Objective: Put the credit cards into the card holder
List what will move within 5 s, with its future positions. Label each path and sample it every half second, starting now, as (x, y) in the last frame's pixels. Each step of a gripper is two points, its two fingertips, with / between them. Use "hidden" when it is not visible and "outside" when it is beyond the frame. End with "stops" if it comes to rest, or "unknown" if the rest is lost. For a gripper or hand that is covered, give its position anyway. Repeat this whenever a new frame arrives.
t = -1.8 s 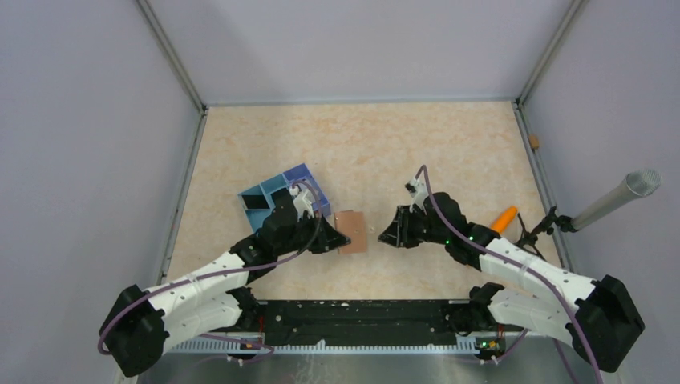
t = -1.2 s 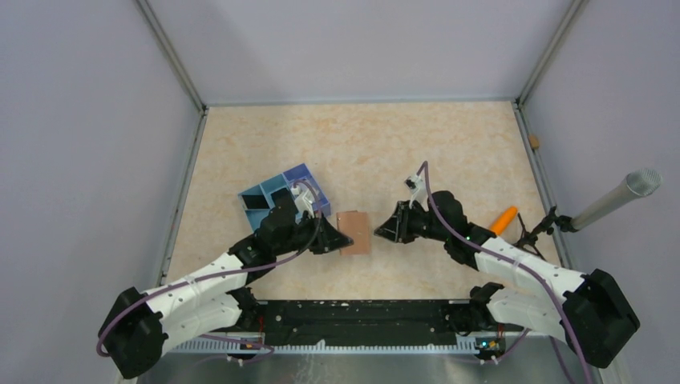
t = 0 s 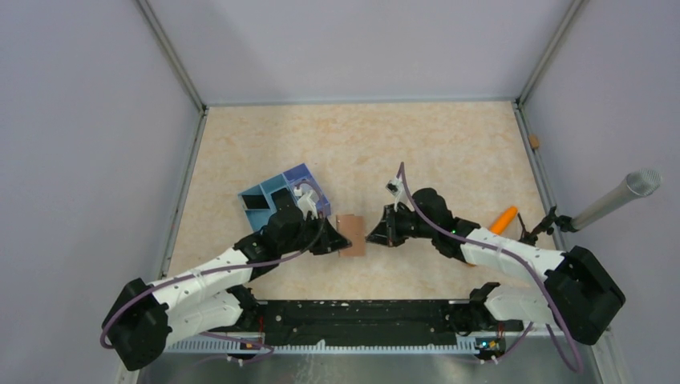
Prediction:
brown leather card holder: (351, 236) (350, 236) (350, 238) (350, 241) (350, 243) (349, 248) stops
robot's left gripper: (349, 243)/(350, 243) (349, 244)/(350, 244) (349, 246)/(351, 246) (349, 249)/(350, 249) (349, 251)/(350, 251) (347, 254)/(348, 254) stops
robot's right gripper: (366, 239)/(367, 238) (364, 239)/(364, 239) (361, 241)/(361, 241) (359, 244)/(360, 244) (358, 244)/(359, 244) (356, 249)/(356, 248) stops

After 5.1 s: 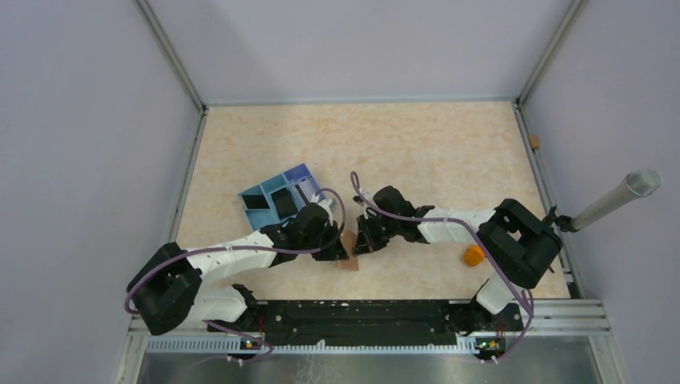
robot's right gripper: (353, 253)/(353, 253) (352, 251)/(352, 251) (350, 250)/(351, 250) (345, 250)/(345, 249) (354, 234)/(362, 231) (359, 243)/(364, 242) (359, 247)/(362, 246) (359, 247)/(359, 247) (354, 248)/(354, 248) stops

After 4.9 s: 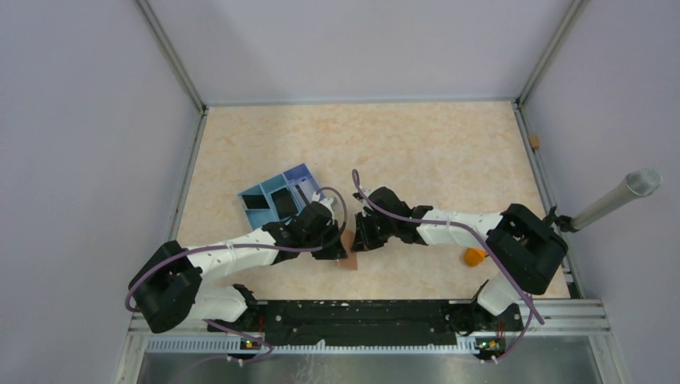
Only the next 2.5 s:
robot's left gripper: (344, 256)/(345, 256) (344, 256)/(345, 256) (344, 256)/(345, 256) (344, 257)/(345, 256) (343, 256)/(345, 256) (322, 251)/(348, 253)
robot's right gripper: (352, 250)/(352, 250) (351, 251)/(351, 251) (351, 251)/(352, 251) (351, 250)/(351, 250) (350, 250)/(350, 250) (362, 243)/(380, 237)

